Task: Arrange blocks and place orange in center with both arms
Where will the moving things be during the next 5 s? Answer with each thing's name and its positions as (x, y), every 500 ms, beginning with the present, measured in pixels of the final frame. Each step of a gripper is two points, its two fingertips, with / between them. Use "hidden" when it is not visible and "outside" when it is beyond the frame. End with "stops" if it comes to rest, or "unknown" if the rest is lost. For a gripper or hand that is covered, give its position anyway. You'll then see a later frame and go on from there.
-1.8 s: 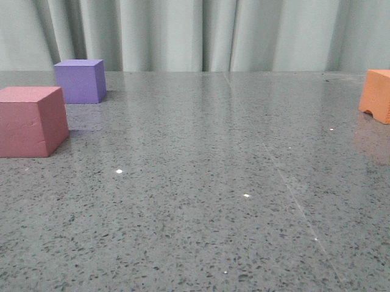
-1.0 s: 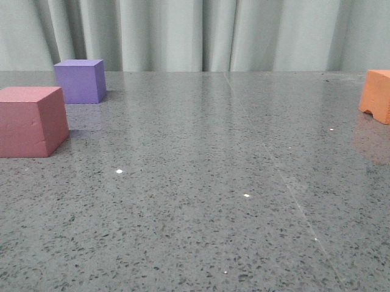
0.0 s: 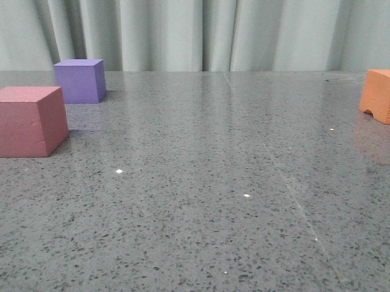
orange block: (389, 96) (389, 96) (389, 96) (389, 96) (389, 96) (387, 96) (328, 70) (264, 57) (214, 84) (216, 91) (214, 93)
right gripper: outside outside outside (389, 31)/(389, 35) (366, 81)/(389, 83) (369, 97)/(389, 96) (306, 68)/(345, 65) (239, 53)/(292, 50) (190, 81)/(239, 79) (192, 89)/(240, 87) (187, 87)/(246, 91)

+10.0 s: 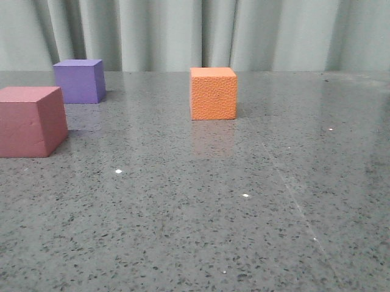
left gripper: outside outside outside outside outside outside outside outside (174, 11)/(241, 0) (176, 33)/(243, 22) (179, 69)/(242, 62)

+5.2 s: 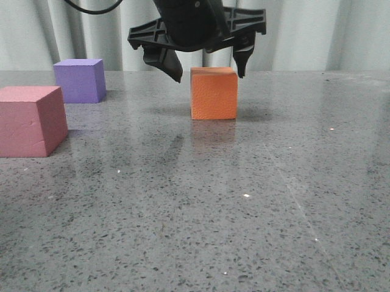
orange block: (214, 93) (186, 65) (157, 37) (130, 21) (105, 49) (81, 78) (66, 95) stops
left gripper: (180, 83)/(241, 78) outside outside outside outside outside (37, 80)/(88, 83) (34, 83)/(94, 83) outside outside outside

